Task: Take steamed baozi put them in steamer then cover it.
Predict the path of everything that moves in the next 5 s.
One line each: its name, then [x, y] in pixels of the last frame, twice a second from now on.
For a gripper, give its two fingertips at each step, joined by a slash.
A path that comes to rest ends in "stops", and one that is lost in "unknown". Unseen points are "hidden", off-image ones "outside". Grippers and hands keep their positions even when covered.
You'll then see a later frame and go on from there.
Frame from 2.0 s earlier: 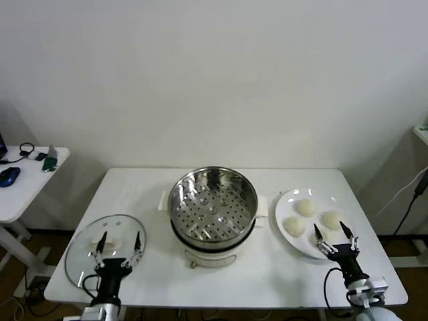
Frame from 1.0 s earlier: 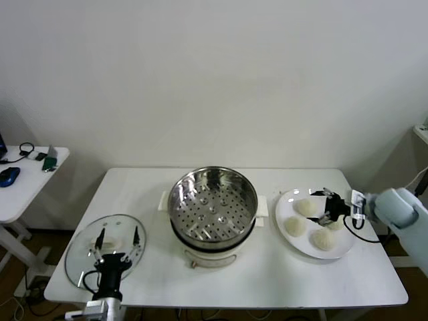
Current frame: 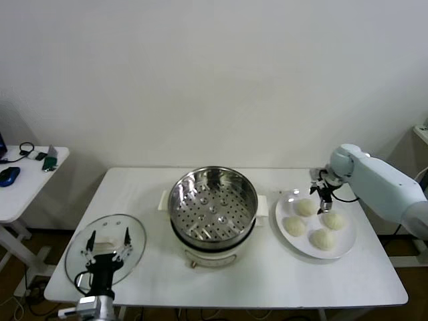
white baozi: [306, 207] [305, 207] [305, 207] [304, 203] [301, 182] [267, 153] [226, 169] [214, 190] [213, 194] stops
robot's left gripper: [94, 231]/[126, 228] [93, 230]/[125, 227] [93, 231]/[124, 228] [90, 233]/[122, 229] [88, 234]/[120, 230] [89, 236]/[121, 232] [88, 238]/[120, 234] [89, 236]/[122, 232] [88, 235]/[121, 231] [91, 233]/[123, 230] [93, 235]/[126, 232]
robot's right gripper: [311, 195]/[318, 214] [306, 199]/[314, 218] [303, 198]/[310, 216] [305, 195]/[311, 211] [290, 164]/[301, 180] [245, 146]/[264, 157] [212, 175]/[234, 177] [204, 194]/[225, 193] [201, 192]/[225, 191] [229, 166]/[253, 177] [283, 176]/[296, 198]

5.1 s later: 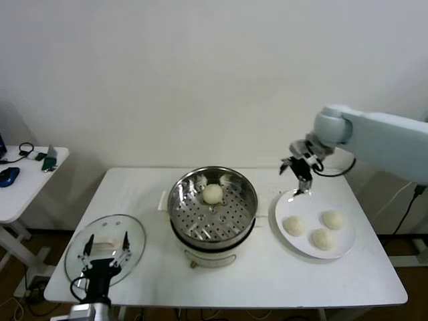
white baozi: [294, 226] [294, 226] [294, 226] [294, 226] [294, 219] [279, 196] [245, 165] [220, 179] [198, 205] [193, 213] [193, 213]
robot's left gripper: [92, 235]/[125, 232] [90, 238]/[123, 236] [90, 240]/[123, 237] [90, 241]/[123, 238] [89, 242]/[122, 240] [94, 242]/[127, 240] [97, 243]/[130, 241] stops
robot's right gripper: [290, 184]/[301, 207] [300, 211]/[307, 233] [294, 214]/[300, 235] [292, 216]/[297, 236] [293, 212]/[297, 231] [279, 167]/[282, 186] [237, 151]/[239, 172] [205, 178]/[208, 199] [192, 200]/[196, 221] [191, 202]/[196, 225] [218, 179]/[225, 202]

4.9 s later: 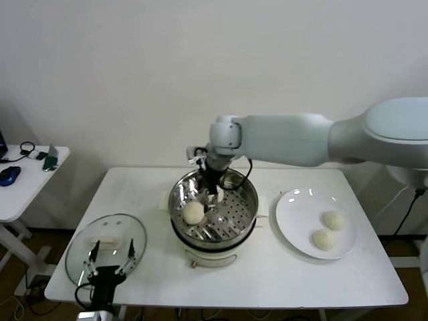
white baozi: [324, 239] [324, 239] [324, 239] [324, 239] [324, 239] [324, 239] [319, 226] [303, 195] [277, 181] [252, 200] [227, 220]
robot's right gripper: [208, 184]/[214, 207] [273, 176]/[281, 200] [317, 203]/[326, 227] [322, 222]/[332, 246] [321, 227]/[330, 250] [320, 229]/[328, 249] [315, 221]/[325, 239] [295, 175]/[312, 191] [253, 179]/[276, 189] [220, 209]/[244, 212] [208, 227]/[232, 227]

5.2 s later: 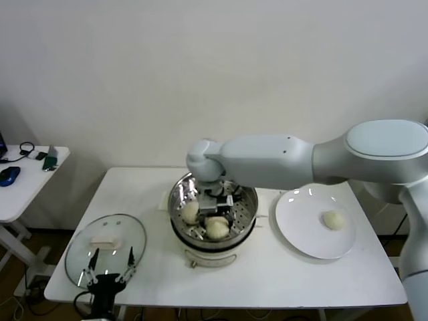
white baozi: [333, 220] [333, 220] [333, 220] [333, 220] [333, 220] [333, 220] [333, 220] [333, 220] [333, 213] [312, 181] [279, 163]
robot's left gripper: [98, 249]/[131, 247] [101, 250]/[133, 248] [105, 247]/[137, 247] [102, 248]/[135, 247] [99, 251]/[132, 249] [97, 252]/[130, 251] [97, 253]/[130, 251] [97, 252]/[130, 251] [95, 252]/[128, 251] [100, 248]/[132, 247] [111, 242]/[143, 243]
robot's right gripper: [207, 228]/[233, 228] [207, 214]/[234, 214] [247, 174]/[270, 189] [311, 177]/[324, 199] [337, 200]/[346, 222] [337, 209]/[346, 230] [331, 208]/[339, 229] [332, 210]/[340, 230] [334, 206]/[340, 224] [311, 168]/[315, 185] [277, 144]/[279, 162]

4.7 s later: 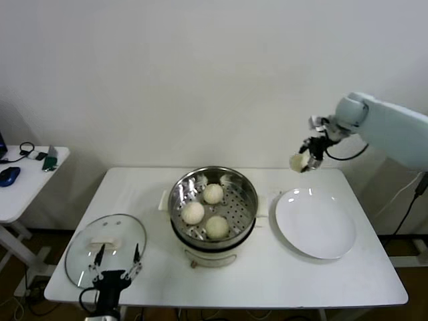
white baozi: [300, 162] [266, 163] [245, 185] [235, 203] [235, 206] stops
robot's left gripper: [104, 245]/[136, 244] [115, 241]/[146, 242] [115, 237]/[147, 238] [115, 238]/[146, 239] [115, 237]/[147, 238] [113, 235]/[145, 236] [112, 231]/[145, 232] [108, 224]/[143, 228] [99, 219]/[129, 231] [108, 228]/[118, 246] [102, 232]/[106, 250]
robot's right gripper: [297, 152]/[299, 169] [264, 152]/[267, 171] [242, 182]/[246, 202] [237, 196]/[241, 215] [236, 193]/[240, 215] [234, 175]/[236, 199] [238, 148]/[230, 171] [273, 140]/[253, 156] [318, 163]/[294, 169] [350, 195]/[324, 196] [360, 204]/[333, 203]

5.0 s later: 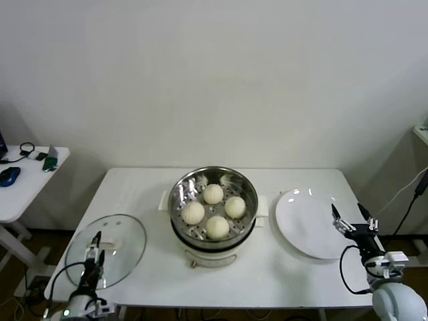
glass lid with white handle: [105, 251] [105, 251] [105, 251] [104, 244] [101, 228] [97, 212] [115, 199] [164, 192] [200, 194] [212, 200] [213, 203]
robot's left gripper: [102, 232]/[106, 250] [98, 224]/[101, 241] [99, 218]/[104, 233] [102, 224]/[104, 229] [95, 219]/[95, 220] [76, 193]/[77, 195] [111, 162]/[112, 163] [161, 155]/[162, 157] [198, 163]/[199, 165] [211, 170]/[211, 172] [213, 173]/[213, 175]
robot's right gripper: [360, 204]/[333, 203] [362, 209]/[335, 209] [362, 212]/[334, 212] [361, 211]/[334, 211] [360, 209]/[333, 210] [352, 205]/[326, 207] [335, 202]/[310, 205] [334, 203]/[309, 207] [339, 207]/[314, 211] stops

